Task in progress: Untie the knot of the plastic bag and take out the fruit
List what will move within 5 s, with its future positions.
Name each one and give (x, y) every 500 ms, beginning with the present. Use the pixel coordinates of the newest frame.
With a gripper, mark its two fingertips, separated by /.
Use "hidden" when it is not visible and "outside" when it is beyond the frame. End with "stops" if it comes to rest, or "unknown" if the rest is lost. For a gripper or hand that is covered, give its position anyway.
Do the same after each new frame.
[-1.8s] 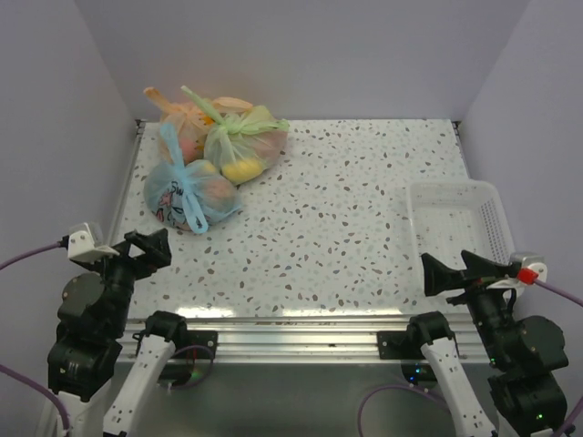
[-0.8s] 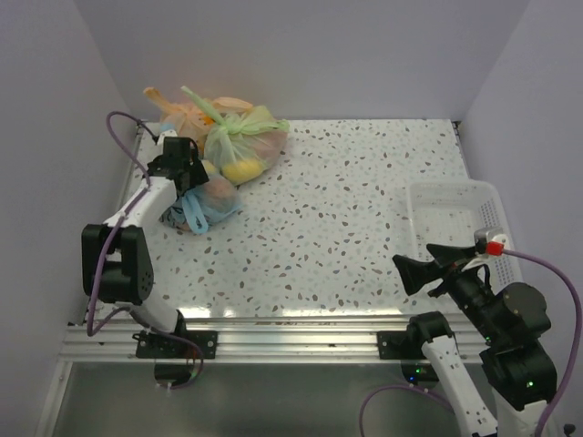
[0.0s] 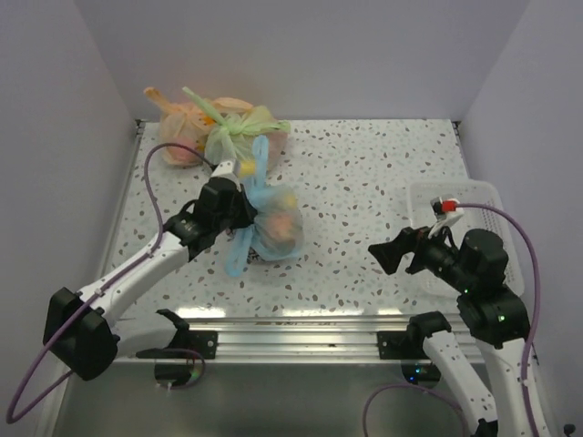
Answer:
blue printed plastic bag: (270, 221) (286, 247) (295, 267) (295, 268) (296, 270) (297, 267) (293, 257) (291, 253) (291, 253) (291, 248) (289, 243)
small pineapple: (278, 228) (297, 259) (310, 285) (310, 285) (312, 286) (317, 281) (312, 271) (308, 268) (308, 269) (307, 264) (305, 257)
robot's left gripper: (255, 212)/(255, 212) (291, 260)/(311, 260) (261, 233)/(288, 232) (265, 248)/(291, 249) (275, 253)/(297, 255) (288, 251)/(288, 251) (237, 222)/(237, 222) (239, 227)/(239, 227) (239, 228)/(239, 228) (233, 228)/(233, 228) (222, 233)/(222, 233)
robot's right gripper: (370, 245)/(397, 237) (351, 255)/(375, 248) (314, 274)/(338, 259) (299, 269)/(318, 257) (308, 264)/(308, 264) (315, 261)/(315, 261) (355, 238)/(355, 238) (306, 242)/(324, 223) (297, 249)/(304, 238) (320, 224)/(320, 224) (329, 197)/(330, 197)

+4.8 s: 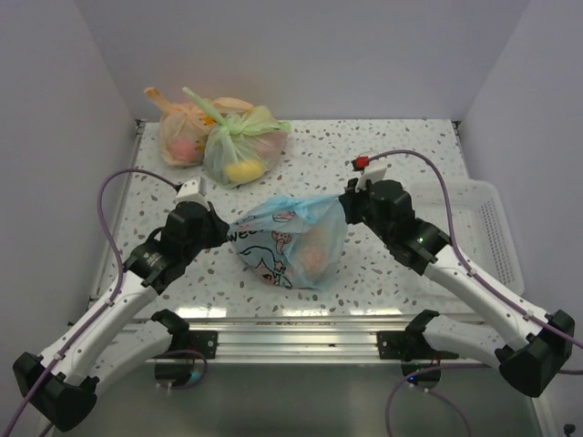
blue printed plastic bag: (291, 241) (287, 245) (284, 247) (284, 246) (282, 239) (279, 237) (273, 246) (272, 246) (280, 247) (277, 247) (275, 247)
robot's left gripper: (225, 225)/(225, 225) (212, 240)/(240, 240) (239, 215)/(266, 228) (252, 208)/(264, 215) (248, 200)/(248, 200) (218, 200)/(218, 200) (227, 220)/(227, 220) (232, 233)/(232, 233) (227, 232)/(227, 232) (222, 232)/(222, 232) (222, 231)/(222, 231)
robot's right gripper: (341, 196)/(342, 196) (315, 210)/(315, 210) (316, 219)/(316, 219) (318, 218)/(318, 218) (333, 222)/(334, 222) (342, 202)/(344, 201) (298, 213)/(329, 198) (271, 232)/(303, 230) (329, 253)/(329, 253) (342, 243)/(353, 244) (282, 216)/(318, 215)

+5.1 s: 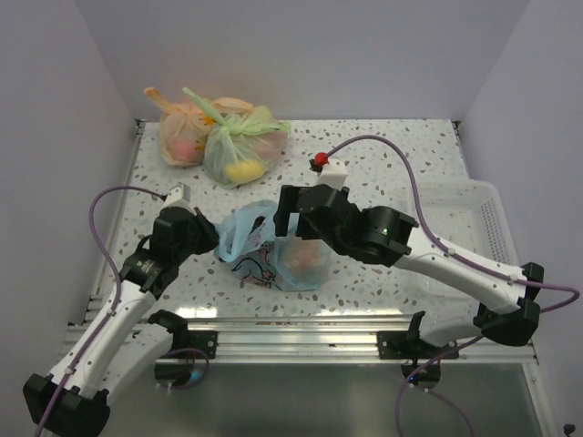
blue printed plastic bag: (274, 247) (274, 247) (272, 247) (271, 245) (279, 221) (275, 207) (282, 229) (283, 227) (284, 227) (284, 229) (277, 234)
small pineapple: (297, 258) (297, 258) (294, 259) (292, 259) (297, 235) (290, 217) (293, 226) (295, 226) (295, 226) (296, 229) (294, 235)
yellow pear: hidden (270, 228) (270, 228) (266, 227) (274, 205) (272, 193) (270, 216) (270, 214) (270, 214) (271, 216) (263, 223)
robot's left gripper: (222, 231)/(222, 231) (219, 230)/(219, 230) (219, 232)/(219, 232) (221, 236)/(221, 236) (225, 197)/(225, 197) (214, 224)/(214, 224) (183, 195)/(215, 189) (218, 169)/(251, 180) (254, 166)/(286, 185) (222, 188)/(252, 201) (195, 219)/(196, 219)
robot's right gripper: (277, 215)/(314, 214) (275, 199)/(314, 200) (288, 239)/(318, 242) (295, 236)/(296, 236) (335, 209)/(335, 209) (321, 209)/(321, 209) (333, 232)/(333, 232) (334, 233)/(334, 233) (333, 234)/(334, 234) (336, 237)/(336, 237) (349, 238)/(349, 238)

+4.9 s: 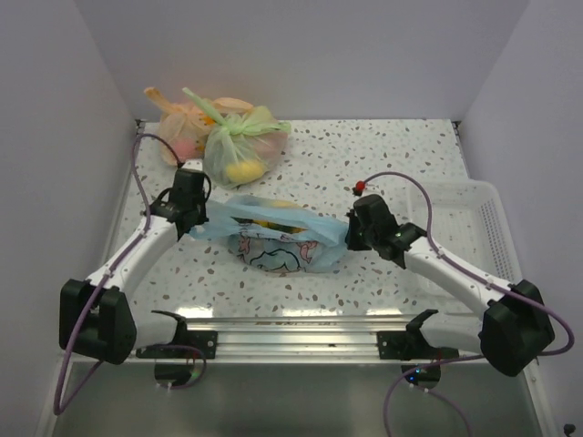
blue printed plastic bag: (277, 234) (280, 237) (282, 237) (280, 238) (271, 242) (270, 248) (271, 247) (273, 246) (282, 244) (293, 242) (299, 241)
small pineapple: (293, 236) (299, 230) (299, 230) hidden (303, 240) (304, 237) hidden (297, 243) (299, 243) (303, 244) (303, 240)
orange elongated fruit: (284, 208) (286, 218) (286, 218) hidden hidden (282, 220) hidden hidden hidden (286, 217) hidden
robot's left gripper: (192, 214)/(195, 214) (212, 224)/(212, 224) (212, 226)/(212, 226) (215, 229)/(215, 229) (219, 234)/(224, 233) (189, 215)/(215, 207) (224, 229)/(249, 227) (236, 251)/(264, 249) (242, 259)/(242, 259) (236, 254)/(236, 254) (238, 252)/(238, 252)
robot's right gripper: (348, 239)/(348, 239) (334, 229)/(363, 221) (298, 235)/(319, 215) (265, 279)/(268, 273) (261, 320)/(264, 305) (257, 263)/(276, 240) (294, 246)/(318, 234) (313, 248)/(313, 248) (343, 249)/(343, 249) (347, 258)/(356, 257) (307, 234)/(331, 216)

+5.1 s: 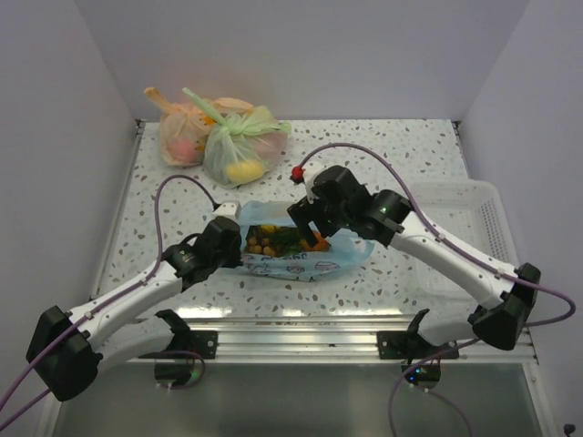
blue printed plastic bag: (301, 241) (302, 239) (298, 243) (296, 243) (289, 242) stops
small pineapple: (303, 239) (309, 230) (304, 231) (304, 231) (303, 232) (304, 231) (304, 231) (305, 230) (297, 232) (282, 224) (325, 189)
bunch of brown longans with leaves: (263, 246) (268, 249) (270, 256) stops
robot's left gripper: (239, 253)/(239, 253) (239, 260)/(240, 260) (240, 271)/(243, 271) (236, 259)/(253, 261) (235, 251)/(253, 252) (215, 233)/(247, 236) (194, 230)/(228, 231) (181, 227)/(216, 224) stops
robot's right gripper: (302, 233)/(325, 213) (314, 210)/(322, 204) (302, 208)/(319, 200) (300, 203)/(325, 187) (326, 268)/(339, 261) (311, 259)/(332, 246) (283, 254)/(305, 236) (284, 240)/(294, 232) (290, 231)/(290, 230) (277, 218)/(278, 218) (331, 160)/(331, 160)

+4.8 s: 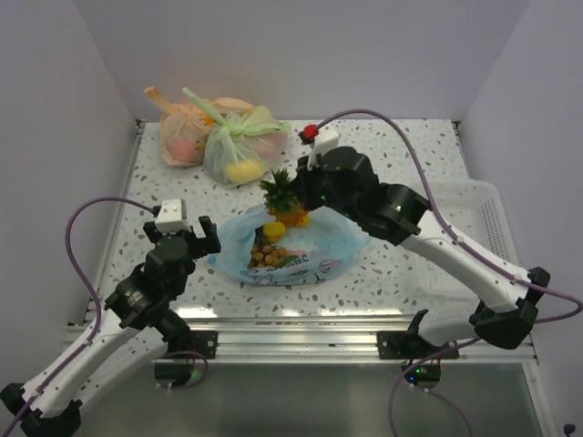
small pineapple: (286, 201) (400, 167) (445, 199) hidden (442, 212) (442, 212) (442, 212) (442, 212) (442, 212) (442, 212) hidden
bunch of brown longans with leaves: (271, 255) (271, 255) (271, 255) (271, 255) (271, 255) (271, 255) (268, 254) (271, 250) (281, 242) (291, 235) (366, 190)
robot's right gripper: (292, 185)/(293, 185) (408, 152)/(408, 152) (456, 193)/(457, 193) (416, 181)/(448, 192) (294, 212)/(322, 203) (255, 249)/(281, 241) (249, 253)/(270, 247) (261, 248)/(267, 246) (280, 238)/(285, 235) (293, 233)/(298, 228) (368, 190)/(375, 187)

